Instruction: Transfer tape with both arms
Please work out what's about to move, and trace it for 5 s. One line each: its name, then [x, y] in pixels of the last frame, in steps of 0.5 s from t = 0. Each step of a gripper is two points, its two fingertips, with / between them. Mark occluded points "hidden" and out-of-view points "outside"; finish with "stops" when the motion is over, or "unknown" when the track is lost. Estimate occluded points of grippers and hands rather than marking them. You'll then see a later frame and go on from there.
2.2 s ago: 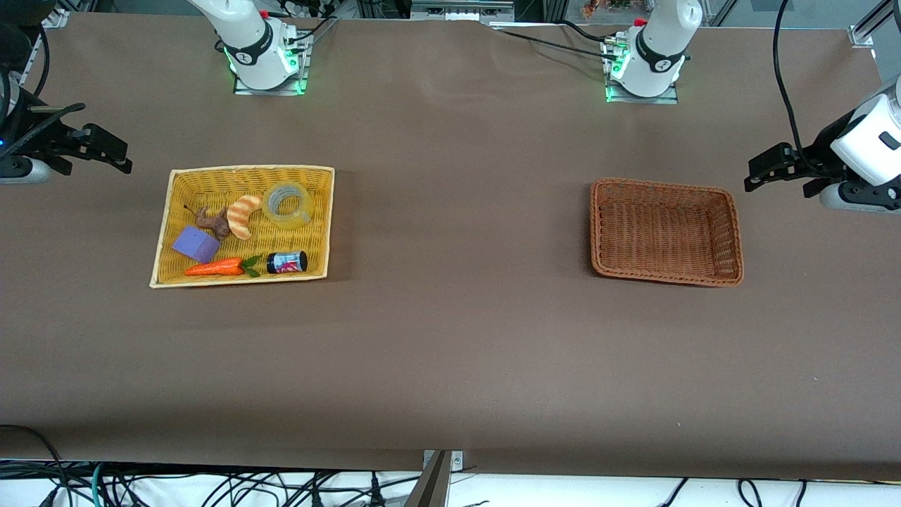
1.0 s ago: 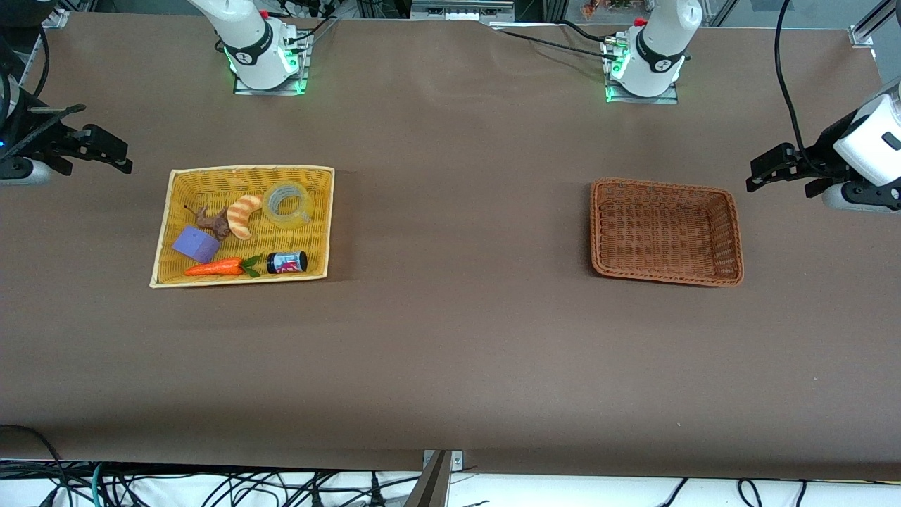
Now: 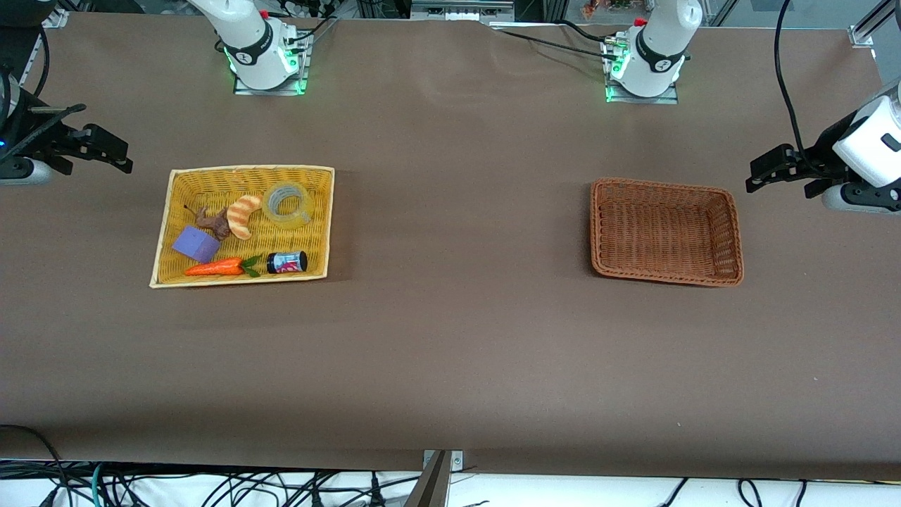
yellowish tape roll: [287, 204] [287, 204] [287, 204] [287, 204] [287, 204] [343, 205] [411, 206] [473, 208] [488, 215] [501, 221] [502, 222]
robot's left gripper: [750, 186]/[804, 192] [750, 186]/[805, 192] [758, 189]/[812, 193] [745, 211]/[795, 214] [734, 245]/[782, 247] [735, 262]/[782, 262] [714, 273]/[758, 273] [646, 267]/[686, 265] [592, 258]/[630, 254] [542, 236]/[578, 230] [507, 217]/[543, 209]
robot's right gripper: [73, 169]/[127, 168] [81, 167]/[135, 166] [177, 193]/[223, 186] [237, 213]/[274, 206] [264, 219]/[282, 215] [265, 222]/[274, 220] [317, 201]/[326, 199] [452, 206]/[461, 207] [470, 228]/[490, 231] [358, 220]/[401, 224] [208, 221]/[256, 217]

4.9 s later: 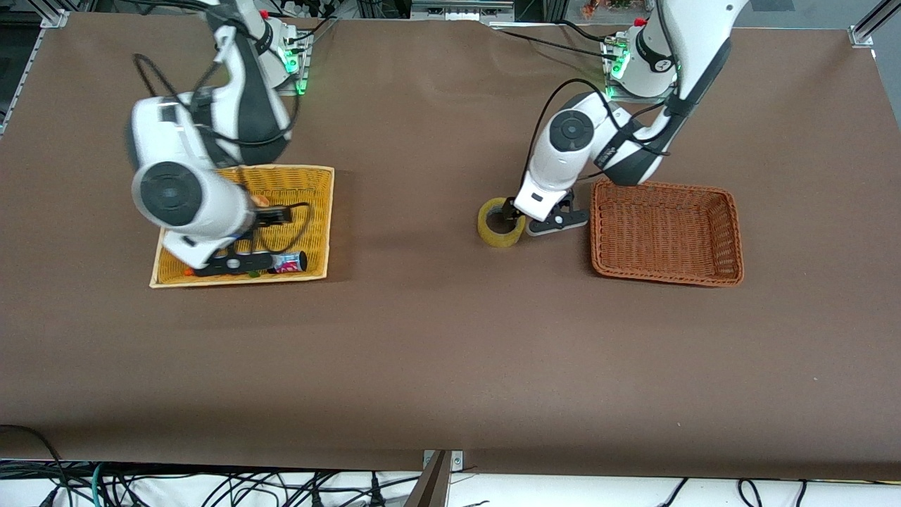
yellowish tape roll: [501, 221] [504, 224] [507, 228] [509, 231] [566, 231] [625, 232] [661, 233] stops
robot's left gripper: [513, 219]/[548, 211] [498, 213]/[532, 207] [507, 220]/[523, 217] [524, 230]/[532, 229] [620, 232]/[630, 233] [668, 237]/[677, 239] [676, 242]/[685, 246] [671, 246]/[679, 249] [670, 247]/[691, 256] [659, 223]/[704, 232] [724, 191]/[779, 193]
robot's right gripper: [230, 224]/[277, 219] [141, 211]/[193, 210] [88, 170]/[142, 170] stops

